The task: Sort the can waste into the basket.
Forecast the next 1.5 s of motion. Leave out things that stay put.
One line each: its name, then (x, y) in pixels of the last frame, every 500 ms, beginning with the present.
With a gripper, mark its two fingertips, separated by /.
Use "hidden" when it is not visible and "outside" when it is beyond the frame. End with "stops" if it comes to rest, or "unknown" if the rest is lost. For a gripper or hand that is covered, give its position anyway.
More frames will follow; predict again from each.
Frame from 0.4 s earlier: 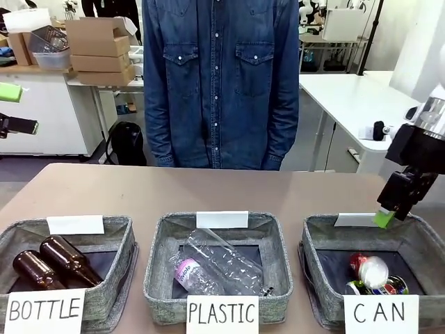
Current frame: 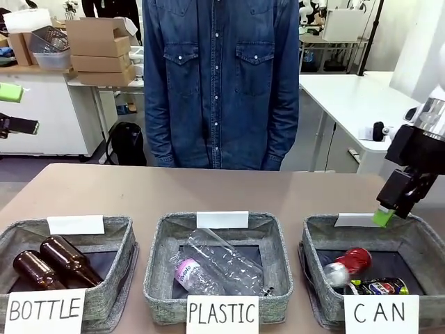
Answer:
black Pepsi can: (377, 289) (387, 291) stops
robot's right gripper: (399, 217)/(378, 222) (376, 189)/(361, 174) (373, 144)/(379, 101) (369, 152)/(368, 113)

